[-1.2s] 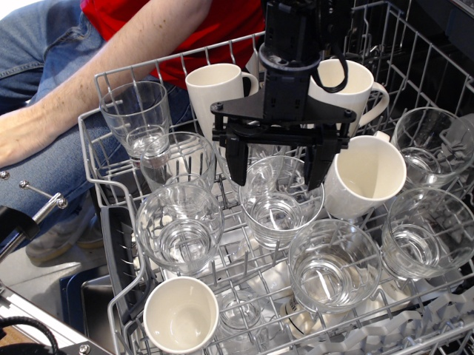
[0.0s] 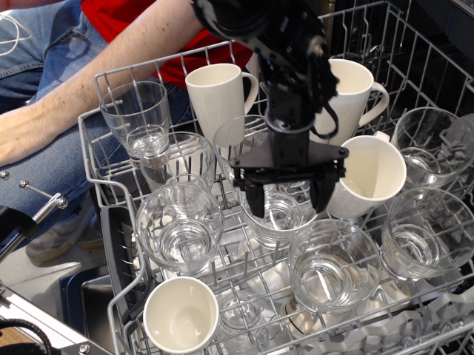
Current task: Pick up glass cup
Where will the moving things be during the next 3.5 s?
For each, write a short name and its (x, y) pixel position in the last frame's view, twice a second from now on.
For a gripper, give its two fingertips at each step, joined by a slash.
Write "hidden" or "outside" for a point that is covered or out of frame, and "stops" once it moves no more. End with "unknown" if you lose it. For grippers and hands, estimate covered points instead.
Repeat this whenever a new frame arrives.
clear glass cup: (334, 268) (334, 268) (334, 268) (334, 268) (334, 268) (338, 263) (344, 255) (358, 217)
black robot gripper: (260, 217)/(318, 213) (262, 236)/(320, 231) (265, 255)/(321, 249) (269, 273)/(324, 265) (280, 284)/(322, 278) (288, 282)/(314, 278) (293, 271)/(310, 266) (301, 234)/(318, 231)

